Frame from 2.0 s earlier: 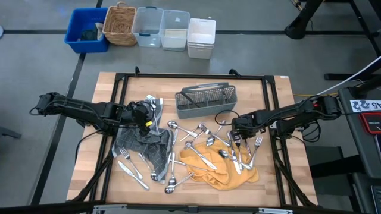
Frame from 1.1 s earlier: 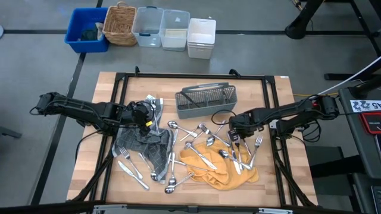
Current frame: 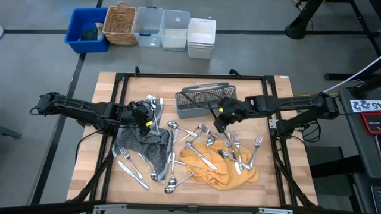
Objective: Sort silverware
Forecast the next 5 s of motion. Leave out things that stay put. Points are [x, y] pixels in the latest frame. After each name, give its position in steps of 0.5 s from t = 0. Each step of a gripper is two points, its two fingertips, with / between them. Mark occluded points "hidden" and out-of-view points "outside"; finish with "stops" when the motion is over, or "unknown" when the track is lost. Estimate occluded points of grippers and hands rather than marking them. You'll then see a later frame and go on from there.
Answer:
robot's left gripper: [149, 117]/[151, 120] [150, 117]/[151, 120] [150, 117]/[152, 120] [150, 117]/[152, 120] [150, 118]/[152, 119] [156, 112]/[158, 112] [154, 114]/[156, 115] [155, 113]/[157, 113] [157, 113]/[159, 113] stops
robot's right gripper: [215, 120]/[216, 119] [198, 100]/[199, 98] [193, 91]/[194, 90] [192, 97]/[193, 95] [194, 100]/[196, 96] [199, 95]/[201, 91] [210, 96]/[212, 92] [217, 103]/[218, 99] [217, 103]/[219, 99] stops

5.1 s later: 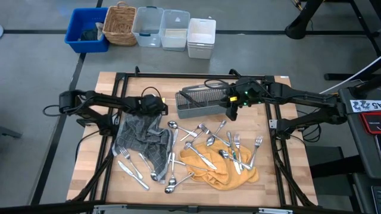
silver spoon: [160, 114] [163, 101] [163, 81] [186, 77] [211, 81] [217, 89] [218, 95] [218, 99] [218, 101] stops
robot's left gripper: [160, 112]/[160, 112] [161, 103]/[161, 103] [164, 82]/[164, 82] [188, 80]/[188, 80] [213, 82]/[213, 82] [217, 89]/[217, 89] [218, 96]/[218, 96] [217, 99]/[217, 99] [216, 101]/[216, 103] [216, 102]/[217, 104] [213, 95]/[214, 98]
robot's right gripper: [220, 105]/[221, 101] [220, 105]/[221, 101] [220, 104]/[221, 100] [220, 103]/[222, 99] [221, 104]/[223, 100] [227, 104]/[229, 100] [227, 104]/[229, 100] [230, 96]/[232, 92] [223, 100]/[225, 96] [224, 100]/[226, 96] [234, 108]/[237, 105]

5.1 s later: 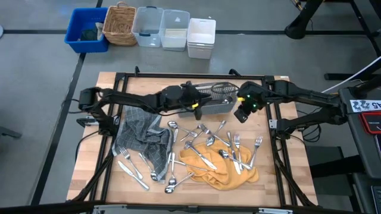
silver fork: [239, 151] [239, 151] [239, 151] [239, 151] [239, 151] [238, 152] [239, 152] [240, 151] [239, 137] [238, 123] [236, 109]
robot's left gripper: [210, 95]/[211, 98] [188, 100]/[189, 102] [179, 104]/[180, 107] stops
robot's right gripper: [237, 113]/[240, 110] [245, 123]/[248, 120] [238, 135]/[239, 131] [238, 134]/[239, 130] [238, 137]/[238, 133] [235, 137]/[235, 135] [235, 136]/[235, 136] [238, 135]/[238, 135] [240, 127]/[240, 127] [242, 117]/[242, 117] [243, 98]/[243, 98]

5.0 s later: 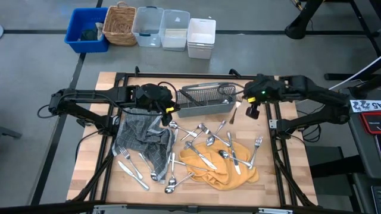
silver fork: [236, 109] [240, 90] [238, 88] [228, 91] [224, 98] stops
robot's left gripper: [179, 106]/[180, 109] [179, 106]/[180, 108] [179, 106]/[180, 108] [179, 106]/[180, 109] [166, 122]/[168, 124] [160, 136]/[162, 138] [158, 145]/[159, 147] [170, 149]/[171, 151] [184, 158]/[185, 160] [189, 180]/[189, 182] [181, 179]/[181, 181]
robot's right gripper: [243, 98]/[243, 98] [247, 83]/[247, 83] [249, 78]/[249, 78] [237, 83]/[237, 83] [232, 92]/[232, 92] [231, 94]/[231, 94] [229, 96]/[231, 92] [231, 92]/[232, 88] [226, 90]/[228, 85] [222, 115]/[222, 111] [223, 129]/[222, 125]

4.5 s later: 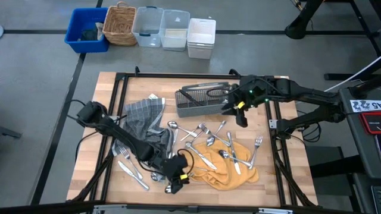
silver spoon: [178, 184] [178, 184] [178, 184] [178, 184] [178, 184] [178, 184] [179, 185] [178, 186] [179, 186] [182, 184] [188, 167]
robot's left gripper: [189, 180]/[189, 182] [181, 179]/[181, 181] [180, 179]/[180, 181] [180, 179]/[180, 182] [181, 180]/[181, 183] [184, 183]/[185, 185] [179, 186]/[179, 189] [178, 186]/[178, 189] [180, 188]/[180, 188] [183, 188]/[183, 188] [194, 166]/[194, 166]
robot's right gripper: [222, 115]/[222, 111] [223, 129]/[222, 125] [219, 143]/[219, 138] [213, 147]/[212, 143] [210, 148]/[209, 144] [210, 148]/[209, 144] [210, 148]/[209, 144] [210, 148]/[209, 144] [210, 148]/[210, 144] [216, 144]/[215, 140] [229, 129]/[228, 124]

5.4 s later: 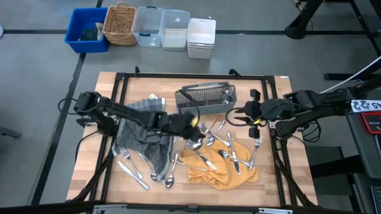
silver spoon: [202, 136] [208, 112] [210, 106] [211, 106] [212, 107] [215, 109] [221, 95] [214, 89] [211, 93] [212, 96] [212, 97]
robot's left gripper: [205, 136]/[205, 136] [210, 113]/[210, 113] [211, 106]/[211, 106] [212, 106]/[212, 106] [212, 107]/[212, 107] [210, 102]/[210, 102] [202, 93]/[202, 93] [193, 95]/[193, 95] [186, 111]/[186, 111] [171, 133]/[171, 133] [162, 146]/[162, 146]
robot's right gripper: [235, 118]/[235, 113] [231, 115]/[231, 110] [212, 119]/[211, 115] [207, 116]/[206, 112] [206, 113]/[206, 113] [209, 113]/[209, 113] [219, 92]/[219, 92] [214, 79]/[214, 79] [214, 86]/[215, 86] [216, 90]/[216, 89] [214, 92]/[217, 89]

